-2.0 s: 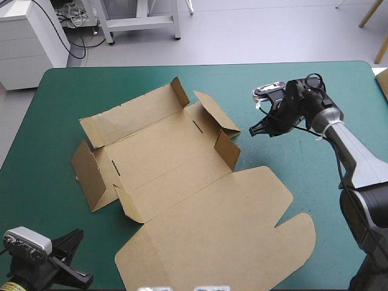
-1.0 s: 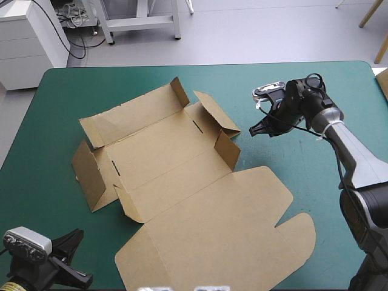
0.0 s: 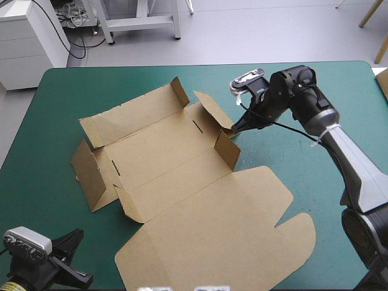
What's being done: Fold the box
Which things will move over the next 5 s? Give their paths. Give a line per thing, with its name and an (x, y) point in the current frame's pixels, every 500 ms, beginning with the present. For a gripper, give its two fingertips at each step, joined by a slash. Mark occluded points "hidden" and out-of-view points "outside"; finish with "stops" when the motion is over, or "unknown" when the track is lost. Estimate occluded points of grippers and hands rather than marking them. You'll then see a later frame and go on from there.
brown cardboard box: (190, 189) (190, 189) (190, 189) (194, 190) (205, 191) (204, 198) (194, 207) stops
right gripper: (252, 127)/(266, 122) (241, 138)/(254, 132) (230, 149)/(243, 142) (225, 155)/(236, 149) (231, 154)/(236, 150) (228, 153)/(230, 150) (212, 154)/(213, 151) (202, 152)/(203, 148) (199, 152)/(200, 141) (200, 127)/(205, 114) (241, 122)/(251, 107)

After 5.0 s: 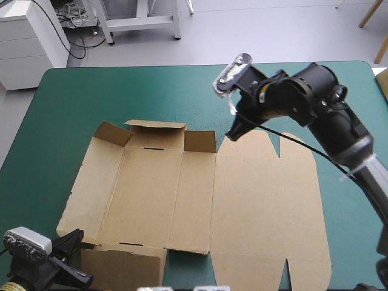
left gripper: (79, 230)/(82, 232) (79, 230)/(82, 232) (79, 230)/(84, 232) (78, 229)/(94, 238) (81, 227)/(100, 237) (84, 207)/(104, 215) (87, 185)/(105, 193) (79, 177)/(93, 187) (70, 169)/(82, 180) (74, 169)/(78, 182) (79, 174)/(80, 185)
right gripper: (244, 122)/(255, 107) (280, 180)/(293, 161) (287, 215)/(292, 211) (291, 225)/(294, 222) stops

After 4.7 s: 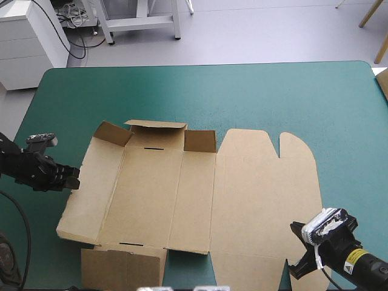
brown cardboard box: (194, 204) (190, 203) (186, 201) (184, 201) (193, 205) (201, 208) (206, 211) stops
left gripper: (78, 172)/(78, 185) (80, 176)/(81, 185) (82, 180)/(84, 186) (92, 181)/(94, 183) (124, 168)/(126, 171) (156, 155)/(157, 159) (172, 149)/(173, 153) (170, 150)/(170, 154) stops
right gripper: (292, 227)/(295, 223) (292, 227)/(295, 223) (292, 227)/(295, 223) (292, 226)/(295, 223) (294, 224)/(298, 220) (296, 221)/(300, 218) (294, 222)/(305, 215) (293, 221)/(314, 208) (300, 194)/(322, 183) (287, 137)/(314, 127) (280, 117)/(306, 109)

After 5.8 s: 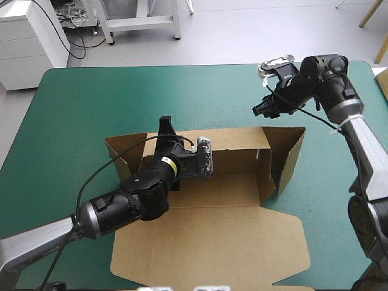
left gripper: (171, 152)/(172, 156) (171, 152)/(172, 156) (171, 152)/(172, 156) (172, 152)/(172, 156) (172, 152)/(173, 156) (172, 152)/(173, 156) (172, 153)/(173, 156) (172, 153)/(173, 157) (173, 153)/(174, 159) (177, 153)/(179, 164) (185, 157)/(188, 175)
right gripper: (272, 116)/(293, 111) (270, 128)/(292, 123) (272, 129)/(290, 124) (278, 151)/(285, 148) (270, 168)/(274, 164) (263, 180)/(266, 175) (258, 179)/(265, 174) (252, 179)/(264, 172) (254, 175)/(264, 170) (259, 173)/(264, 171) (257, 165)/(261, 164)

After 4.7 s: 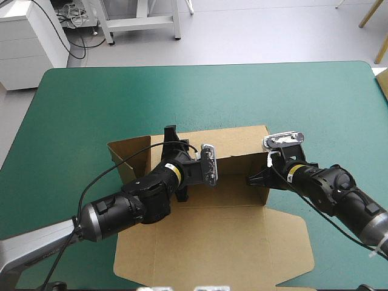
brown cardboard box: (207, 213) (203, 208) (207, 204) (218, 199) (222, 195) (222, 195) (222, 195) (222, 195) (222, 195) (222, 195) (227, 183)
left gripper: (178, 153)/(181, 166) (188, 158)/(192, 179) (178, 141)/(188, 166) (136, 124)/(151, 143) (103, 156)/(115, 166) (83, 198)/(91, 203) (68, 229)/(72, 231) stops
right gripper: (261, 172)/(264, 171) (255, 162)/(259, 161) (255, 154)/(259, 153) (261, 144)/(265, 142) (260, 131)/(265, 130) (254, 127)/(262, 124) (250, 120)/(263, 117) (250, 118)/(268, 114) (252, 136)/(269, 131) (257, 143)/(264, 140) (268, 130)/(272, 128)

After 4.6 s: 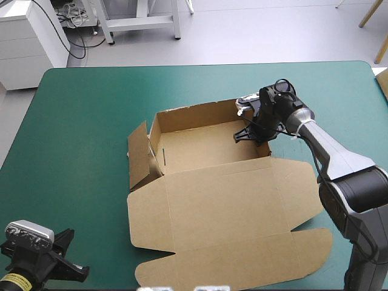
brown cardboard box: (222, 195) (229, 180) (233, 171) (235, 169) (236, 167) (236, 167) (234, 162) (233, 163) (229, 168) (221, 170) (213, 172)
left gripper: (69, 230)/(73, 231) (70, 230)/(74, 231) (75, 223)/(79, 225) (88, 207)/(90, 210) (100, 191)/(102, 195) (106, 161)/(106, 165) (120, 148)/(120, 152) (140, 141)/(141, 145) (147, 137)/(148, 141) (144, 133)/(147, 138) (141, 129)/(146, 135)
right gripper: (258, 143)/(263, 141) (270, 126)/(275, 125) (279, 116)/(284, 114) (284, 114)/(288, 112) (289, 112)/(293, 110) (289, 113)/(293, 111) (286, 110)/(290, 108) (279, 111)/(284, 109) (270, 114)/(275, 112) (261, 116)/(265, 114) (251, 118)/(256, 116)

